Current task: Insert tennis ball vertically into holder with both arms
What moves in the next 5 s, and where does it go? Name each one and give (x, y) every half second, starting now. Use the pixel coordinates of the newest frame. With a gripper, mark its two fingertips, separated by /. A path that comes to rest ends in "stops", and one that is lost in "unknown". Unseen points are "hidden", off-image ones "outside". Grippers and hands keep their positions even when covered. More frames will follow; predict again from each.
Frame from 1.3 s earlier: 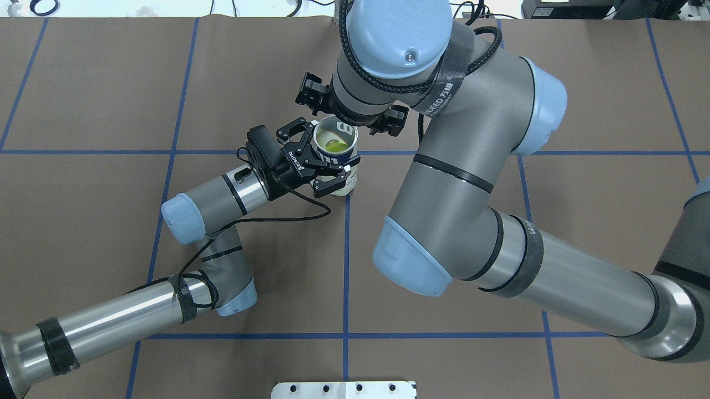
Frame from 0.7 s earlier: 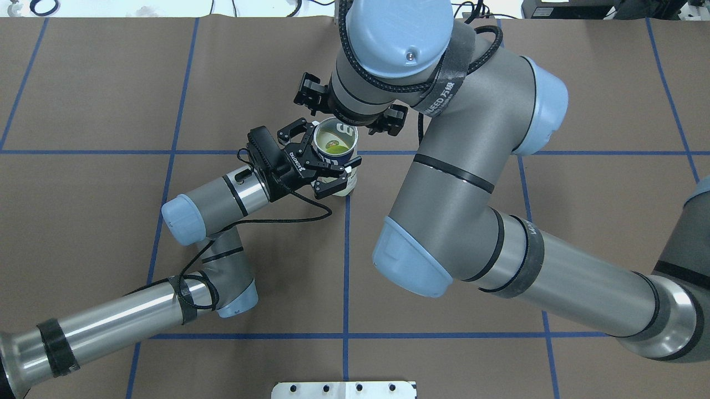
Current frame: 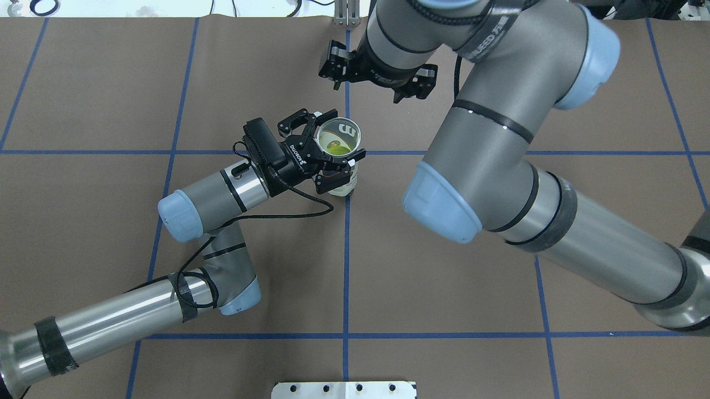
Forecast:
robot's left gripper: (337, 114)/(363, 150) (334, 100)/(362, 137) (299, 75)/(326, 113) (234, 47)/(261, 85) (125, 8)/(150, 47) outside/(20, 27) outside outside outside outside outside
robot's right gripper: (338, 87)/(392, 99) (406, 51)/(459, 58) (537, 35)/(587, 32) (659, 63)/(705, 50) outside outside stops

